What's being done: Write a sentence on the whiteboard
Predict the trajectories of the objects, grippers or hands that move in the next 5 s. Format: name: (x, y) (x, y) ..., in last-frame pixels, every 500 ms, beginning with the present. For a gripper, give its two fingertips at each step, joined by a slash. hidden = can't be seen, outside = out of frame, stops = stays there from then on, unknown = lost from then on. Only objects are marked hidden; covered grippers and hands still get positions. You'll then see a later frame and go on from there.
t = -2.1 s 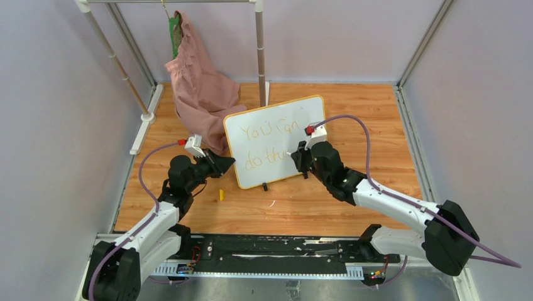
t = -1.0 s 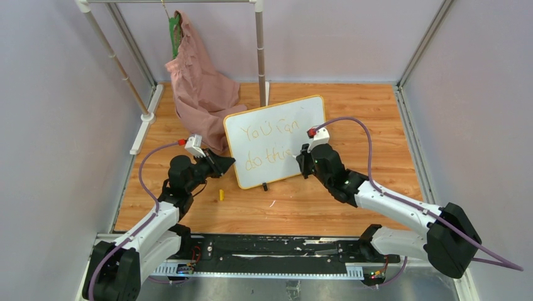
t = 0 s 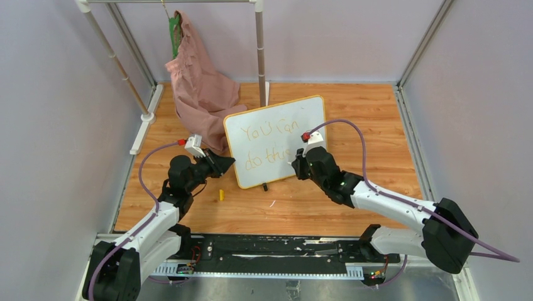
white marker pen: (301, 167) (299, 165) (298, 162) (312, 166) (320, 175) (316, 172) (309, 165) stops
robot's right gripper: (294, 162)/(296, 162) (292, 161)/(293, 161) (291, 158)/(293, 158) (306, 159)/(308, 158) (316, 171)/(318, 171) (312, 166)/(314, 166) (306, 160)/(308, 160) stops

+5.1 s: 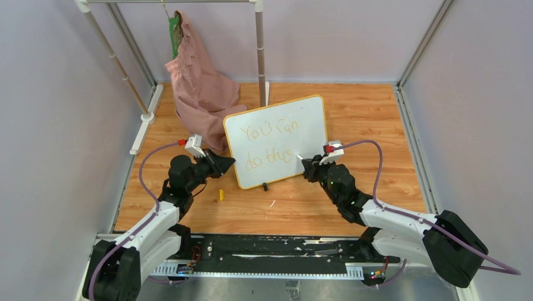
white marker pen: (307, 165) (307, 165) (307, 165) (308, 164) (309, 164) (310, 165) (315, 164) (326, 168) (329, 172) stops
robot's left gripper: (233, 159)/(234, 159) (233, 159)/(234, 159) (233, 159)/(234, 159) (233, 159)/(234, 159) (233, 159)/(234, 159) (233, 159)/(234, 159) (233, 159)/(234, 159) (232, 160)/(233, 160) (231, 161)/(232, 161) (228, 162)/(233, 162) (217, 161)/(231, 158)
robot's right gripper: (304, 159)/(306, 158) (304, 159)/(306, 158) (304, 158)/(306, 158) (304, 158)/(306, 158) (306, 158)/(308, 158) (306, 159)/(308, 159) (310, 159)/(312, 158) (323, 164)/(324, 164) stops

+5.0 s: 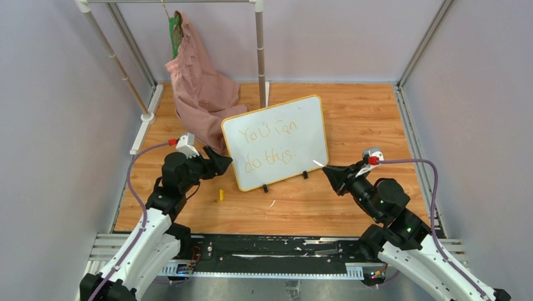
robot's left gripper: (217, 161)/(231, 158) (196, 187)/(213, 174) (197, 198)/(216, 185) (201, 203)/(221, 193) (205, 195)/(223, 189) (208, 195)/(222, 193) (212, 192)/(225, 190) (214, 190)/(223, 189) (214, 190)/(225, 189) (214, 190)/(224, 188) (212, 195)/(222, 192)

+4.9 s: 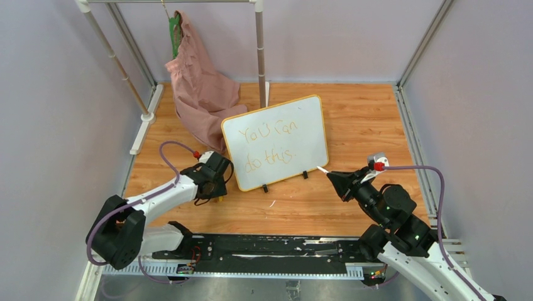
white marker pen: (334, 176) (335, 177) (335, 178) (333, 178) (328, 173) (309, 159) (279, 149) (260, 154) (270, 145) (275, 134) (255, 138)
yellow marker cap: (220, 195) (219, 196) (218, 198) (215, 195) (225, 170) (240, 146) (237, 115) (224, 95) (217, 96) (209, 97) (208, 97)
robot's left gripper: (212, 195)/(222, 192) (215, 194)/(221, 193) (216, 196)/(218, 195) (212, 189)/(214, 188) (223, 165)/(225, 164) (238, 140)/(239, 140) (233, 108)/(233, 108) (220, 88)/(220, 88) (213, 89)/(212, 89) (207, 90)/(205, 91) (205, 90)/(204, 90)
robot's right gripper: (329, 172)/(331, 171) (330, 173)/(332, 172) (330, 173)/(332, 173) (328, 174)/(330, 173) (323, 170)/(324, 169) (307, 153)/(308, 151) (273, 145)/(275, 143) (252, 153)/(255, 150) (264, 143)/(268, 141) (271, 129)/(273, 127) (247, 134)/(250, 132)

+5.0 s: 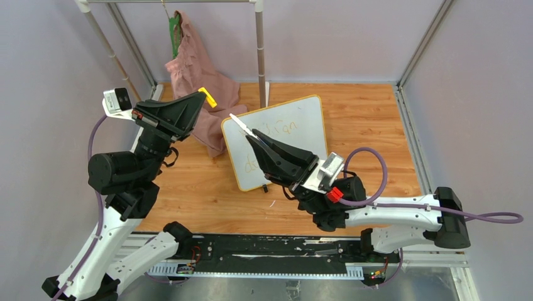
white marker pen: (256, 138) (246, 139) (244, 138) (243, 135) (242, 134) (240, 133) (239, 132) stops
robot's right gripper: (249, 133)/(251, 131) (238, 135)/(241, 132) (237, 133)/(240, 130) (237, 130)/(239, 127) (235, 128)/(237, 126) stops

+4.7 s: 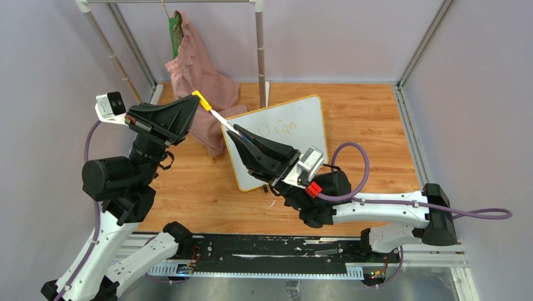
white marker pen: (235, 132) (235, 131) (236, 131) (235, 131) (233, 130) (230, 126) (227, 123) (226, 121) (224, 118) stops
yellow marker cap: (202, 101) (202, 98) (203, 98) (204, 99) (206, 101) (204, 100) (203, 99) (203, 96) (201, 94) stops
robot's right gripper: (230, 128)/(233, 125) (232, 128)/(234, 125) (232, 128)/(234, 125) (231, 128)/(234, 125) (229, 126)/(232, 123) (226, 122)/(228, 119) (221, 120)/(224, 117) (218, 118)/(221, 115) (216, 116)/(219, 113) (214, 114)/(217, 111) (212, 112)/(215, 109)

